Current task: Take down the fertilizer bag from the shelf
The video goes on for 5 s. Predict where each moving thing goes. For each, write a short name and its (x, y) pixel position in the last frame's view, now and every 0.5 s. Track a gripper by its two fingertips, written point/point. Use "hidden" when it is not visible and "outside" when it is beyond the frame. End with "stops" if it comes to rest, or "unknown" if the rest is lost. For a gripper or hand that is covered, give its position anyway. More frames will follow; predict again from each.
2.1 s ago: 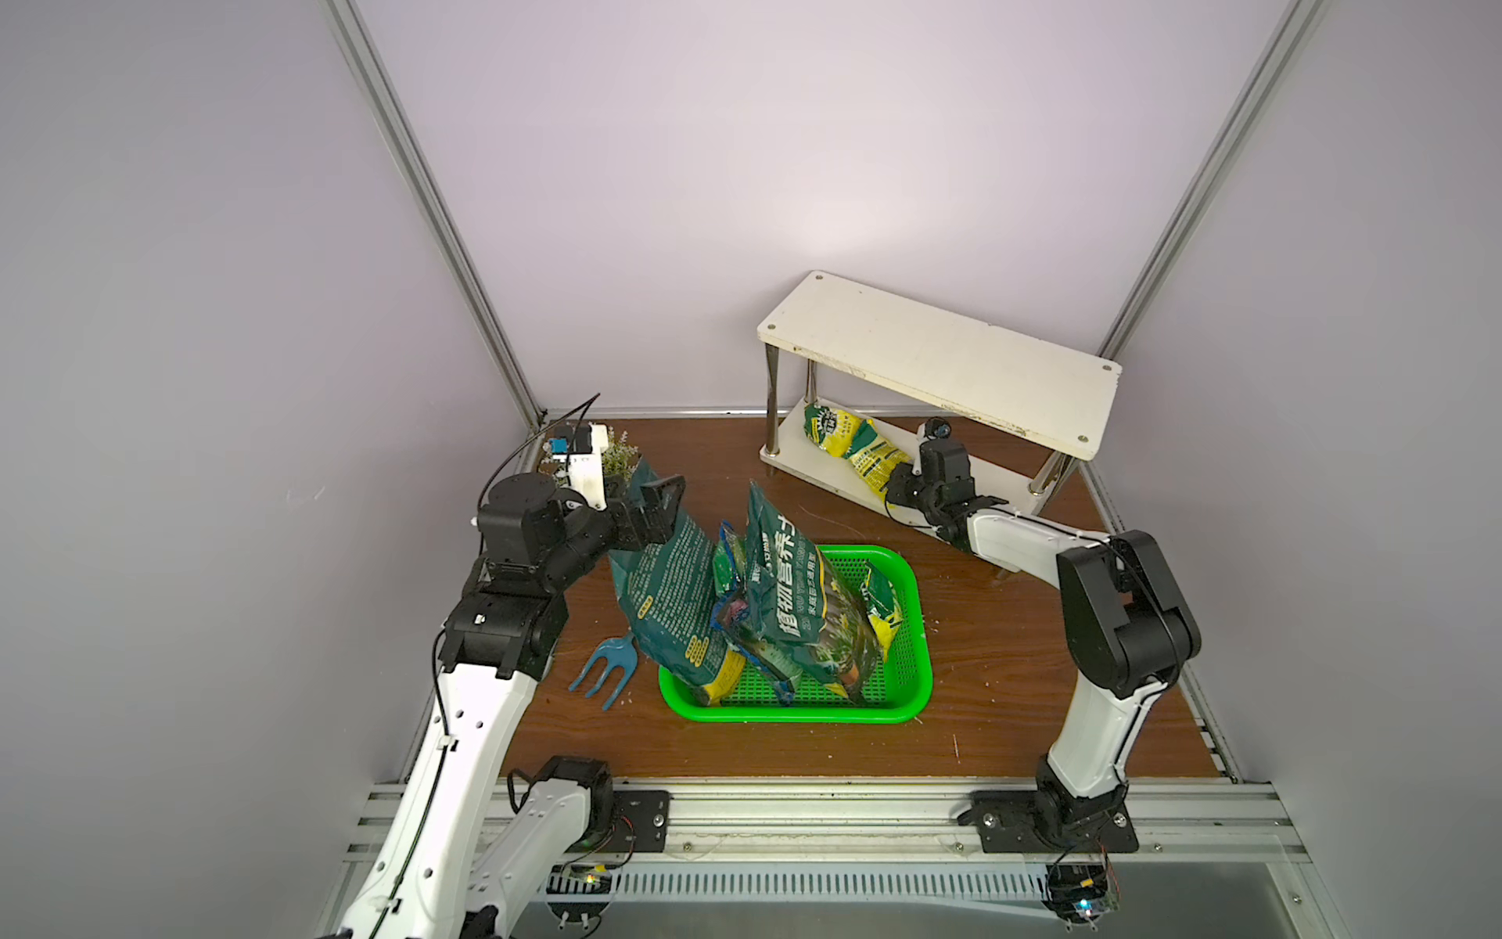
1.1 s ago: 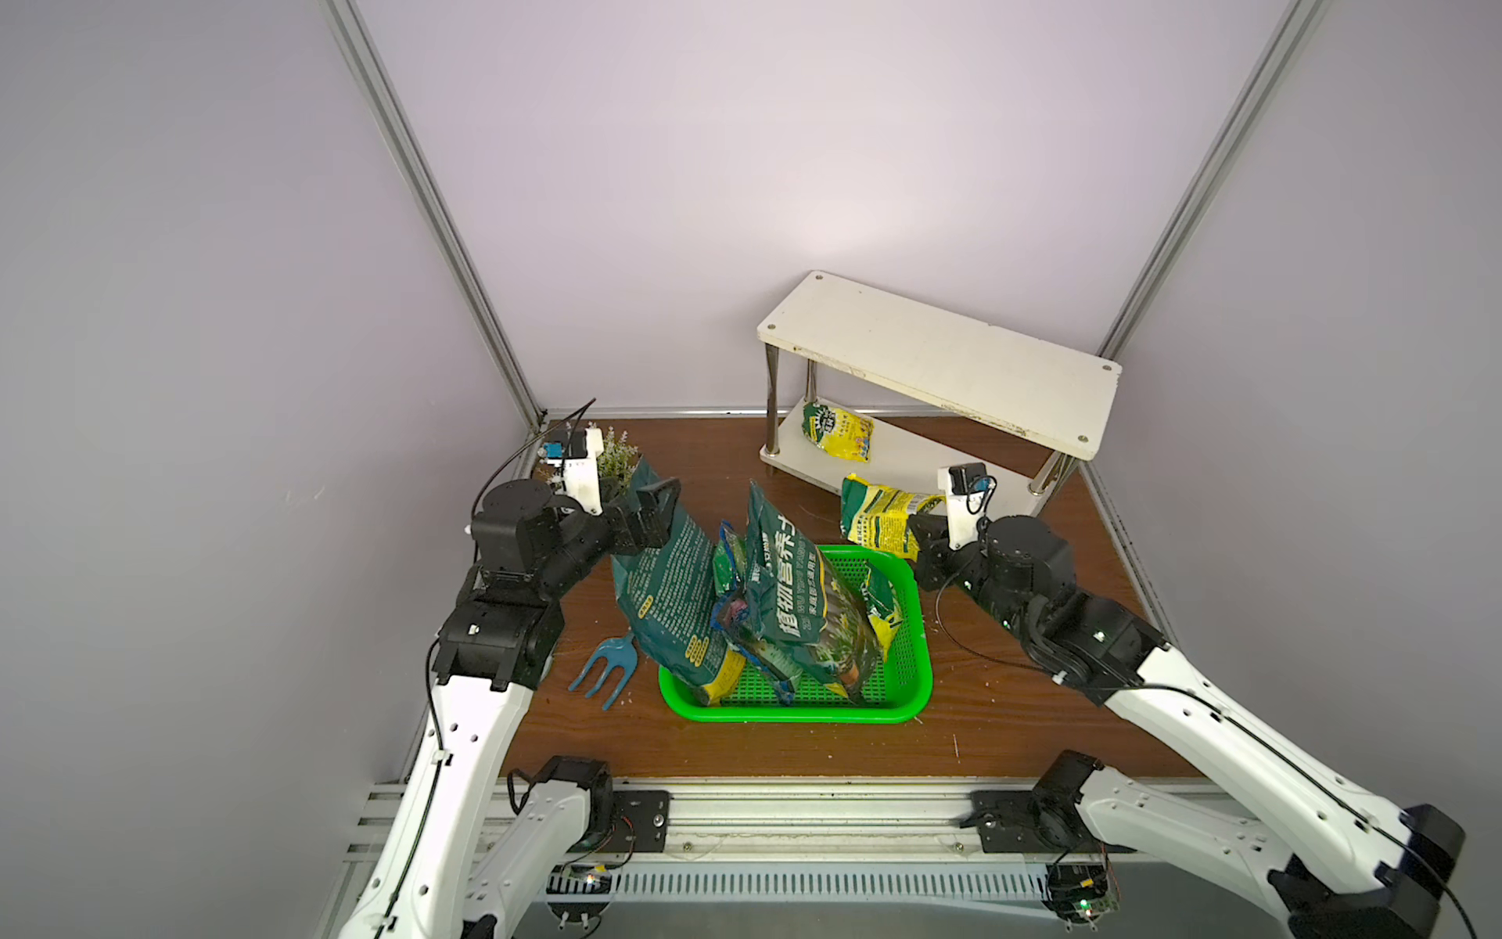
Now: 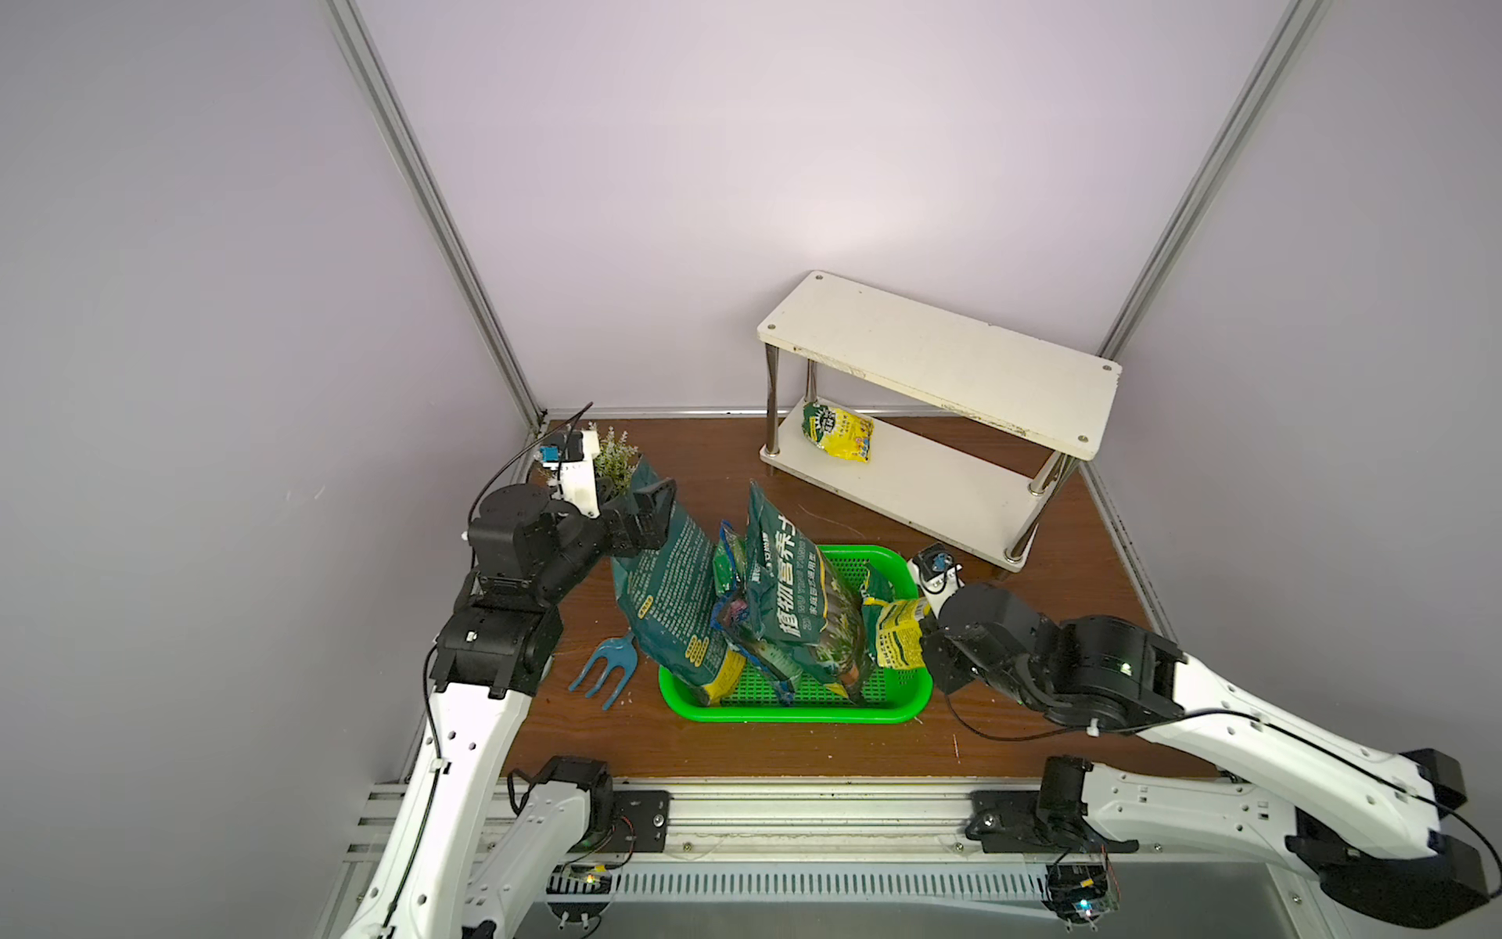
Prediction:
yellow and green fertilizer bag: (897, 631) (887, 639) hidden (857, 664) (878, 678) stops
robot's right gripper: (920, 621)/(920, 620) (895, 639)/(895, 639) (847, 671)/(847, 670) (854, 661)/(858, 657) (846, 603)/(891, 574) (841, 510)/(887, 502) (819, 463)/(857, 450) (808, 434)/(843, 418) (792, 441)/(822, 423) (801, 428)/(802, 428) (831, 447)/(831, 447)

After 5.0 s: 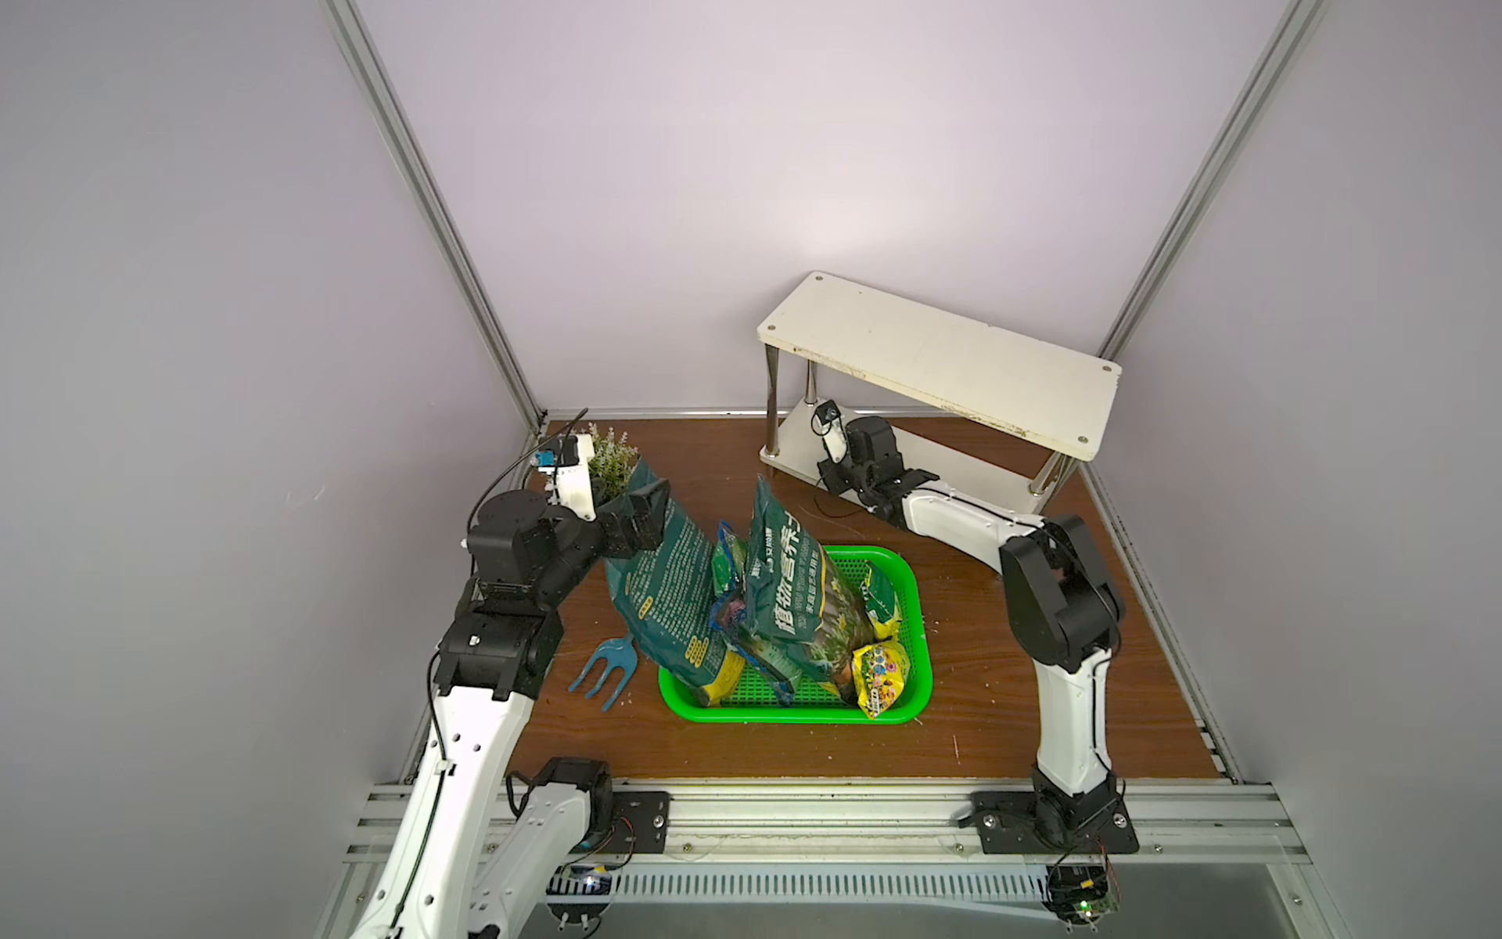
yellow and green fertilizer bag: hidden (861, 486) (850, 474) (773, 614) (751, 694) (773, 663) (779, 674) (784, 683) stops
robot's left gripper: (607, 480)/(666, 482) (606, 481)/(665, 483) (605, 481)/(665, 483) (594, 481)/(655, 482) (576, 498)/(640, 497) (584, 511)/(648, 510) (600, 515)/(661, 516) (567, 519)/(634, 518) (447, 578)/(503, 554) (524, 616)/(575, 578) (535, 597)/(591, 568)
robot's right gripper: (834, 446)/(834, 446) (865, 451)/(865, 451) (855, 451)/(855, 451) (782, 588)/(782, 588) (750, 662)/(750, 662) (773, 624)/(773, 624) (783, 651)/(783, 651) (766, 677)/(777, 655) (928, 608)/(972, 569) (996, 568)/(1062, 580) (992, 552)/(1052, 559)

